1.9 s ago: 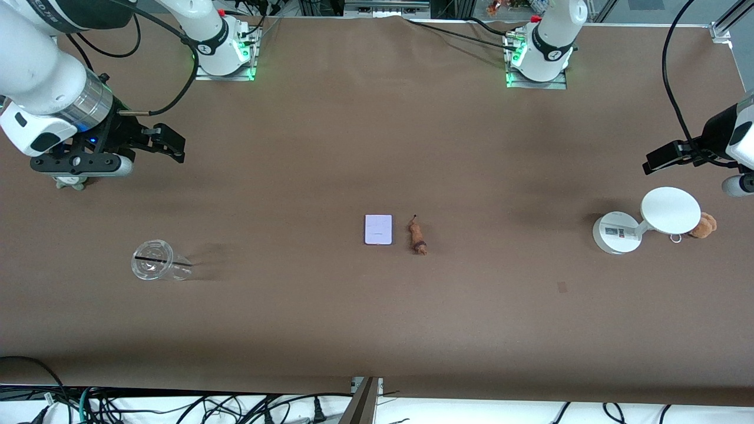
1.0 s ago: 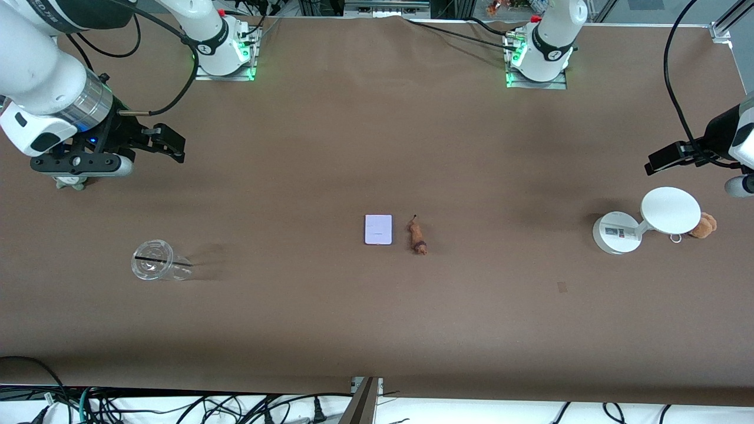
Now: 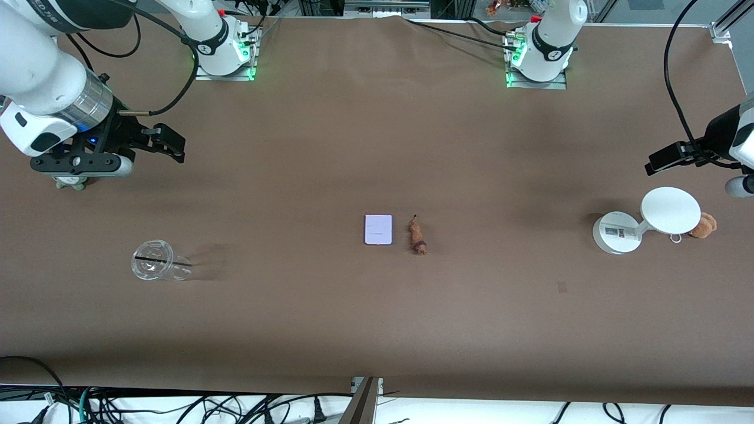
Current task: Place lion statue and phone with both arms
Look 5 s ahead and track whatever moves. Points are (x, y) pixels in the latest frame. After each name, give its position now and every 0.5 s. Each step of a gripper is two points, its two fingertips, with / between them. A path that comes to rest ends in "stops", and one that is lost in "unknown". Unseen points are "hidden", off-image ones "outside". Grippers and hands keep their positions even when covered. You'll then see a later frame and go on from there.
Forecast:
robot's left gripper: (648, 170)/(693, 162) (648, 170)/(693, 162) (648, 170)/(692, 162) (623, 177)/(666, 171) (549, 199)/(591, 194) (504, 228)/(542, 220) (440, 241)/(474, 234) (415, 239)/(448, 234) (404, 238)/(435, 234) (404, 239)/(435, 235) (409, 239)/(430, 237)
robot's right gripper: (135, 159)/(180, 159) (135, 159)/(180, 159) (135, 159)/(180, 159) (135, 158)/(180, 159) (136, 158)/(181, 159) (137, 158)/(182, 158) (149, 170)/(192, 171) (156, 181)/(198, 179) (165, 182)/(207, 177) (172, 187)/(213, 181) (170, 188)/(212, 181)

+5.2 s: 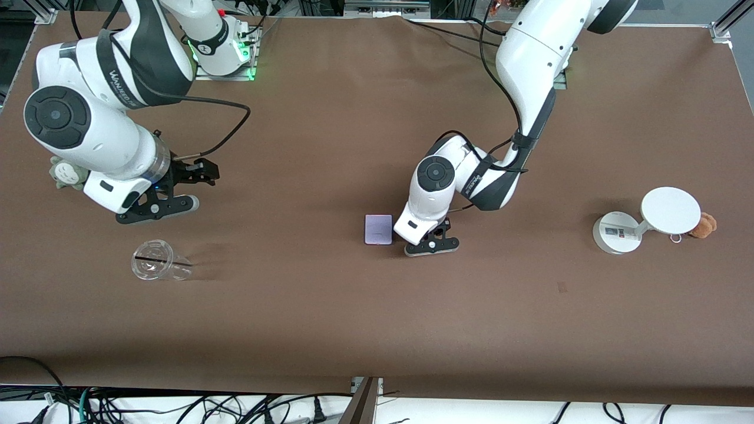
brown lion statue: hidden hidden hidden (532, 263) (572, 253) (578, 246) (582, 240) stops
lavender phone: (378, 230) (378, 230) (378, 230) (378, 230) (378, 230) (378, 230) (378, 230) (378, 230) (377, 231) (372, 235) (333, 246)
robot's left gripper: (412, 239)/(426, 238) (416, 243)/(427, 242) (465, 267)/(477, 266) (528, 264)/(540, 264) (568, 251)/(579, 252) (568, 243)/(579, 244) (579, 239)/(590, 240) (579, 238)/(590, 239) (576, 237)/(589, 238) (572, 235)/(606, 237) (572, 228)/(611, 229)
robot's right gripper: (169, 190)/(210, 182) (173, 190)/(215, 181) (220, 184)/(260, 180) (324, 203)/(359, 203) (369, 210)/(401, 210) (365, 215)/(396, 215) (363, 221)/(393, 222) (362, 224)/(392, 224) (363, 225)/(390, 226) (360, 230)/(386, 231) (319, 242)/(347, 241)

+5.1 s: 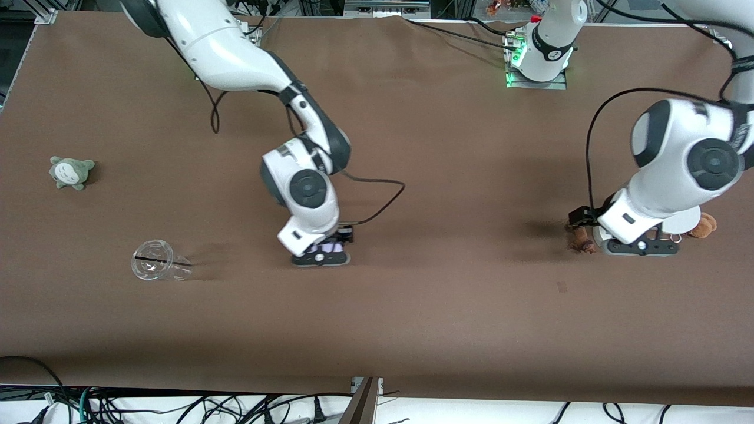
lavender phone: (328, 247) (266, 252) (222, 256) (235, 260) (241, 263) stops
robot's left gripper: (575, 226)/(614, 227) (616, 211)/(661, 209) (641, 203)/(688, 199) (637, 202)/(684, 199) (663, 181)/(710, 174) (638, 168)/(684, 163) stops
robot's right gripper: (312, 243)/(340, 242) (250, 245)/(279, 245) (205, 253)/(231, 251) (225, 255)/(251, 253) (229, 260)/(255, 257) (197, 245)/(232, 242) (133, 177)/(177, 176) (115, 146)/(158, 146) (110, 138)/(154, 137) stops

